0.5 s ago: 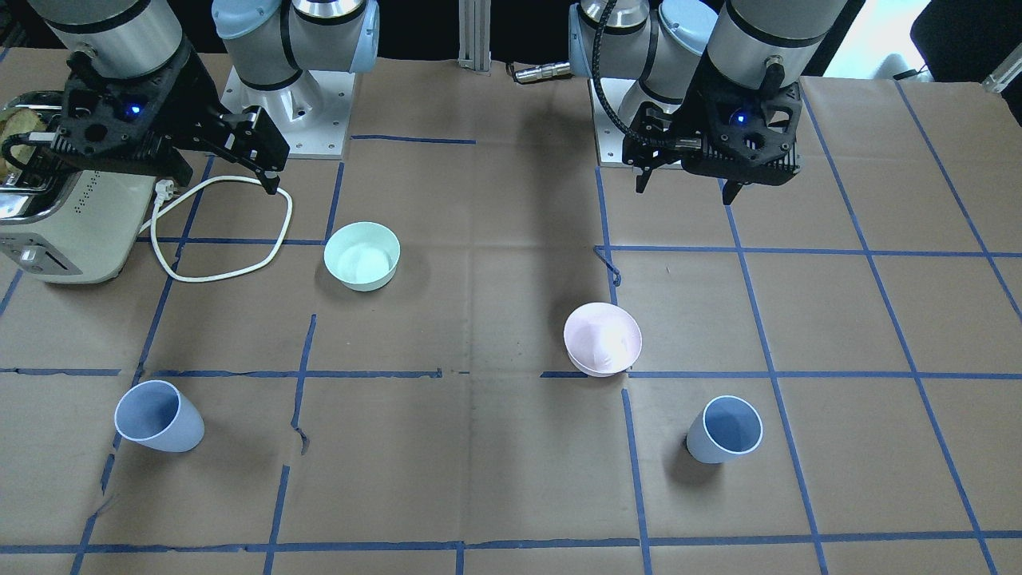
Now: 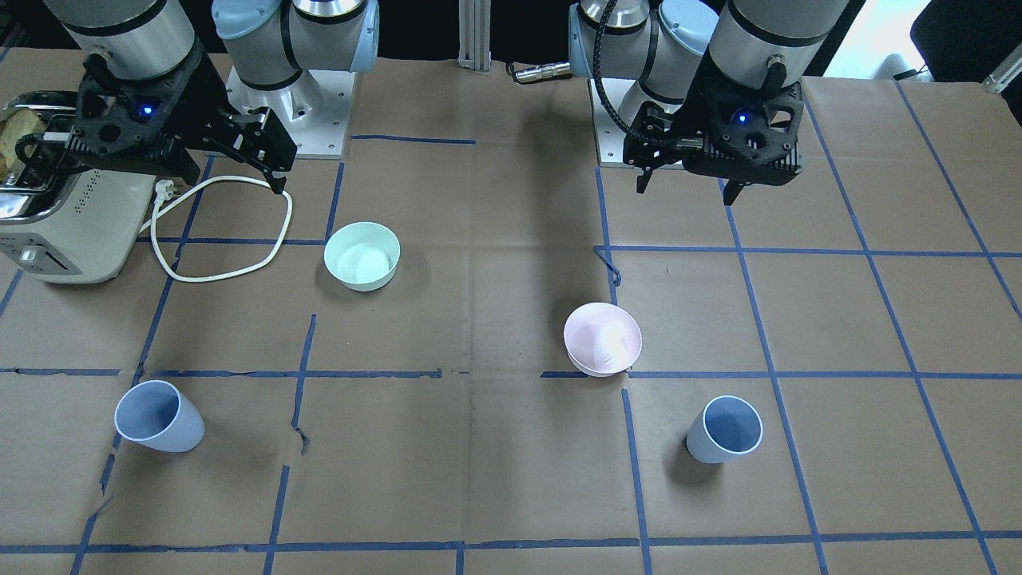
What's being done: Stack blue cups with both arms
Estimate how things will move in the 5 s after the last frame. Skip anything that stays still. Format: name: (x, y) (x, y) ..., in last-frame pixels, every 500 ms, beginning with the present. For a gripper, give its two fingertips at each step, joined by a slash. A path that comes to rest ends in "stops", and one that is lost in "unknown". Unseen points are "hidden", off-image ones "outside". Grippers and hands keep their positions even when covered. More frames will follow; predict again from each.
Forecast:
blue cup: (158, 415) (158, 415) (158, 415) (158, 415) (158, 415) (158, 415) (148, 399) (126, 364) (105, 329) (131, 323) (175, 327)
blue cup: (723, 430) (720, 432) (716, 434) (711, 437) (700, 442) (689, 446) (647, 449) (573, 449) (498, 449) (477, 449) (477, 449)
robot's left gripper: (723, 204)/(644, 193) (750, 281)/(673, 273) (740, 390)/(671, 385) (718, 430)/(657, 426) (702, 429)/(667, 427) (686, 434)/(683, 434) (607, 458)/(604, 458) (473, 457)/(470, 457) (466, 449)/(442, 448) (487, 428)/(418, 425) (582, 373)/(505, 372)
robot's right gripper: (280, 189)/(201, 181) (277, 194)/(198, 188) (198, 270)/(116, 267) (100, 375)/(16, 377) (130, 411)/(58, 414) (165, 404)/(99, 407) (156, 408)/(119, 409) (120, 405)/(116, 405) (70, 332)/(66, 332) (66, 306)/(62, 306) (130, 320)/(126, 320)

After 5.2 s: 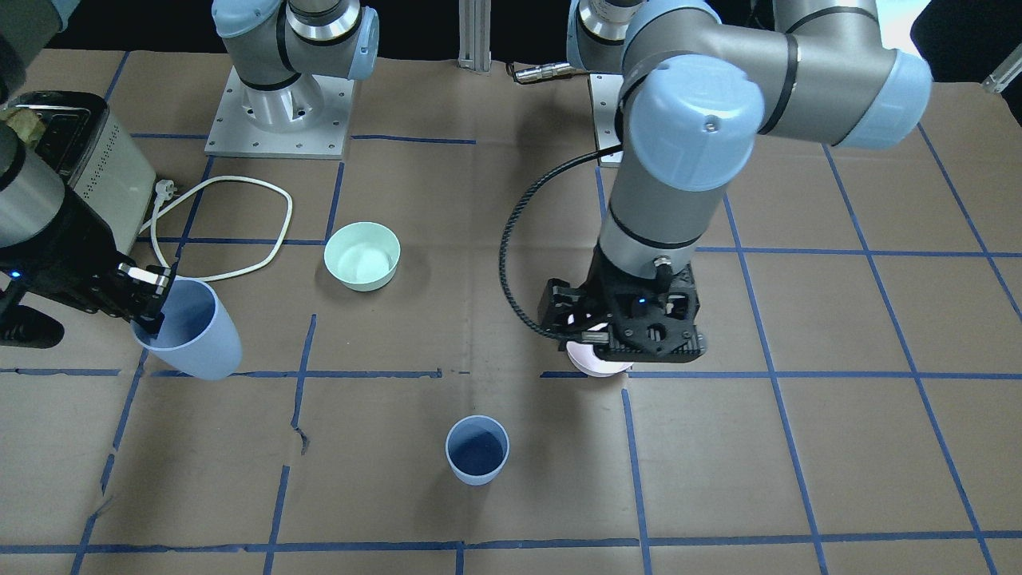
blue cup: (190, 329) (294, 357) (397, 385) (476, 408) (478, 419) (480, 430) stops
robot's left gripper: (636, 347)/(560, 346) (721, 253)/(645, 250) (730, 221)/(652, 219) (723, 215)/(646, 214) stops
robot's right gripper: (159, 325)/(154, 325) (277, 340)/(273, 339) (411, 361)/(407, 360) (449, 393)/(445, 392) (454, 414)/(450, 412) (455, 421)/(451, 419) (463, 431)/(430, 422) (401, 366)/(324, 353) (280, 250)/(204, 240) (277, 228)/(202, 216) (295, 233)/(219, 221)

